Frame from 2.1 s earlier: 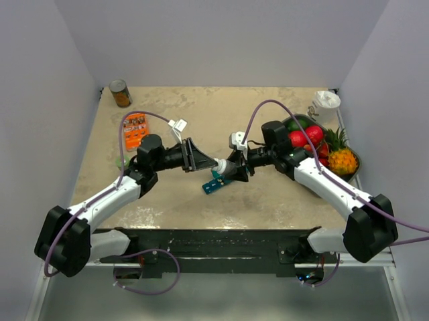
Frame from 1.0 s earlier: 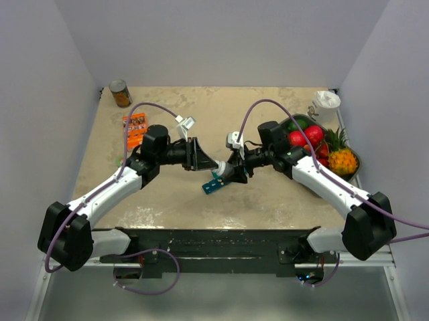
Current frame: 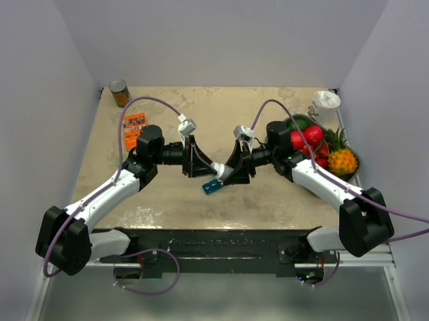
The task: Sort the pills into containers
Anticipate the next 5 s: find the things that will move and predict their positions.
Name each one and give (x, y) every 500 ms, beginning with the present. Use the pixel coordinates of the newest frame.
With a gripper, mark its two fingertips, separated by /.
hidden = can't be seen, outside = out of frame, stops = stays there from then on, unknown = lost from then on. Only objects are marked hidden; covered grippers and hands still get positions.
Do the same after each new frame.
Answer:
white pill bottle: (223, 171) (222, 170) (221, 168) (225, 163) (227, 162) (227, 162) (228, 164) (227, 164) (224, 163) (224, 160) (227, 160)
robot's left gripper: (216, 166)/(217, 172) (214, 169)/(217, 179) (201, 167)/(208, 181) (203, 158)/(213, 161) (209, 159)/(220, 159) (213, 161)/(219, 160) (217, 162)/(221, 164) (219, 160)/(221, 167) (215, 152)/(221, 169) (203, 151)/(214, 163) (211, 156)/(221, 154)
robot's right gripper: (223, 182)/(220, 172) (221, 180)/(218, 169) (222, 179)/(219, 167) (224, 173)/(224, 159) (224, 171)/(225, 158) (224, 172)/(225, 158) (225, 174)/(225, 162) (225, 176)/(223, 165) (223, 175)/(221, 163) (224, 171)/(224, 158) (227, 169)/(228, 155)

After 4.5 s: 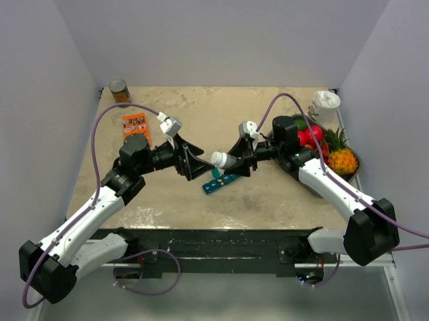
robot's left gripper: (204, 151)/(214, 165) (211, 155)/(221, 154) (219, 158)/(223, 157) (219, 160)/(222, 164) (215, 153)/(221, 172) (200, 151)/(210, 163) (203, 156)/(212, 153) (207, 159)/(217, 153) (216, 162)/(224, 158) (220, 162)/(224, 161) (221, 162)/(224, 166)

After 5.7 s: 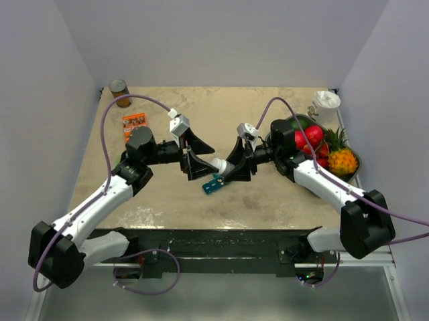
robot's left gripper: (214, 151)/(218, 169) (206, 152)/(214, 155) (215, 158)/(224, 157) (219, 160)/(224, 160) (223, 166)/(224, 175) (211, 149)/(217, 168) (211, 162)/(220, 163) (216, 162)/(224, 161) (219, 162)/(224, 165) (226, 156)/(226, 175) (210, 145)/(215, 160)
robot's right gripper: (223, 178)/(220, 167) (225, 172)/(224, 159) (226, 172)/(226, 159) (226, 173)/(226, 160) (226, 183)/(223, 173) (223, 179)/(220, 168) (223, 175)/(222, 163) (223, 175)/(223, 163) (224, 176)/(223, 165) stops

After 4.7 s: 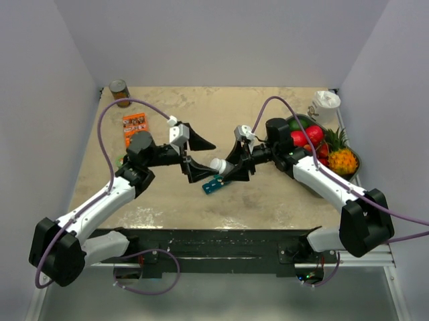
robot's left gripper: (216, 147)/(219, 171) (208, 152)/(215, 158) (212, 160)/(221, 162) (217, 163)/(222, 166) (217, 163)/(219, 178) (205, 145)/(216, 166) (206, 164)/(221, 165) (214, 164)/(218, 164) (211, 170)/(215, 179) (206, 156)/(216, 182) (216, 159)/(224, 174)

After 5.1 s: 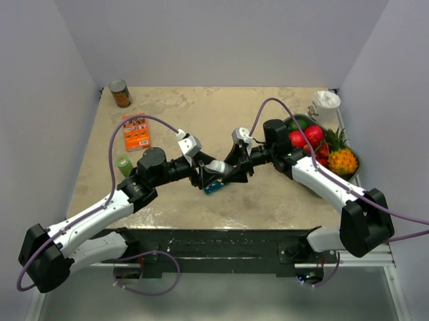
white pill bottle: (222, 169) (219, 171) (203, 171) (152, 159) (141, 158) (141, 154) stops
robot's left gripper: (216, 160)/(224, 174) (217, 162)/(222, 170) (194, 161)/(202, 166) (141, 151)/(151, 151) (133, 149)/(143, 148) (129, 144)/(144, 142) (164, 137)/(176, 140) (190, 164)/(198, 165) (199, 167)/(205, 167) (209, 168)/(212, 168) (217, 172)/(217, 172)
robot's right gripper: (222, 180)/(220, 167) (222, 181)/(219, 168) (222, 182)/(220, 160) (224, 174)/(226, 152) (224, 174)/(226, 152) (224, 173)/(227, 151) (226, 173)/(229, 151) (241, 187)/(233, 165) (239, 183)/(232, 168) (238, 180)/(233, 171) (237, 180)/(234, 171)

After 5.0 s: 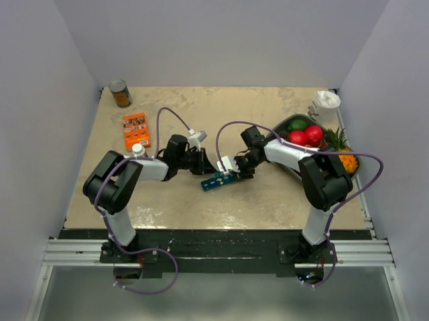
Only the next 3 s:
robot's left gripper: (217, 171)/(217, 171) (220, 179)/(220, 179) (221, 168)/(221, 168) (222, 177)/(222, 177) (215, 167)/(216, 167) (168, 136)/(189, 142) (151, 146)/(174, 154)
robot's right gripper: (237, 180)/(234, 171) (237, 180)/(234, 171) (237, 179)/(234, 169) (237, 179)/(234, 170) (238, 182)/(233, 166) (241, 158)/(244, 135) (265, 113)/(290, 100)

